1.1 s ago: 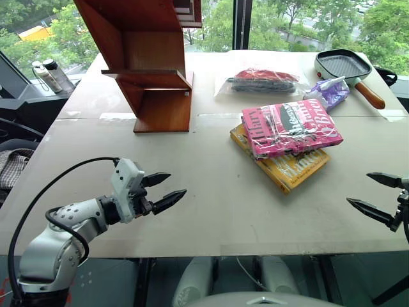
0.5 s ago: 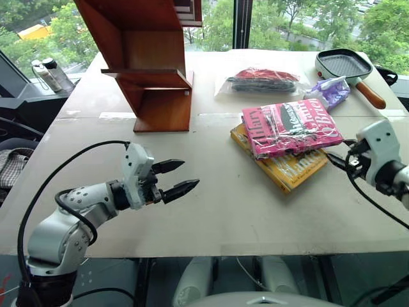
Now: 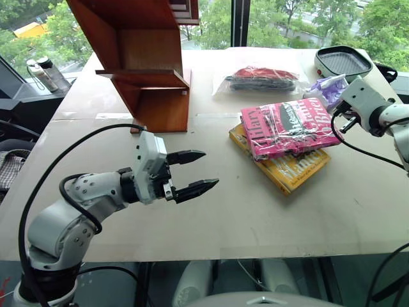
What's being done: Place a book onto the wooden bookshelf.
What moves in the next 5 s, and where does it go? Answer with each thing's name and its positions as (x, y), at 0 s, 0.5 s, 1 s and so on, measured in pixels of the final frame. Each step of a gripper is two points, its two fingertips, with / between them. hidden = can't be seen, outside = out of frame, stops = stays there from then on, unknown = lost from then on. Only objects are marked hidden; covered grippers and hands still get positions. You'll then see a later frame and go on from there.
pink book: (289, 129) (280, 129) (269, 130) (258, 131) (257, 131) (253, 132) (234, 134) (215, 137) (218, 138) (222, 138) (227, 141)
yellow book: (279, 153) (278, 153) (278, 153) (278, 153) (278, 153) (274, 153) (253, 159) (231, 160) (232, 159) (234, 159) (236, 159)
wooden bookshelf: (142, 58) (139, 59) (136, 59) (134, 59) (135, 59) (134, 60) (133, 60) (142, 60) (147, 60) (151, 58) (155, 57)
left gripper: (206, 153)/(219, 180) (204, 157)/(218, 183) (202, 160)/(218, 185) (201, 163)/(217, 187) (196, 172)/(212, 191) (197, 173)/(213, 193) (192, 178)/(208, 197) (182, 173)/(191, 186) (182, 151)/(181, 163) (197, 138)/(196, 153) (203, 139)/(201, 150)
right gripper: (327, 115)/(323, 133) (315, 118)/(312, 136) (303, 123)/(302, 139) (292, 127)/(291, 143) (294, 129)/(292, 147) (295, 140)/(287, 160) (270, 147)/(261, 167) (275, 151)/(264, 176) (309, 155)/(297, 191) (312, 157)/(297, 196) (313, 154)/(296, 193)

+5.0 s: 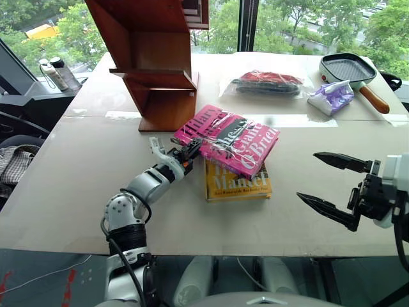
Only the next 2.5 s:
pink book: (227, 141) (234, 48) (162, 39) (122, 58) (127, 66) (137, 65)
yellow book: (236, 159) (231, 161) (227, 160) (223, 159) (227, 160) (232, 159)
wooden bookshelf: (155, 57) (144, 58) (135, 59) (127, 60) (129, 59) (137, 59)
left gripper: (203, 139)/(201, 150) (210, 31)/(204, 38) (161, 25)/(158, 37) (133, 43)/(131, 59) (145, 66)/(146, 80) (177, 141)/(190, 153)
right gripper: (313, 154)/(296, 193) (339, 116)/(319, 155) (343, 102)/(323, 139) (337, 98)/(317, 134) (342, 101)/(322, 137) (354, 133)/(335, 162)

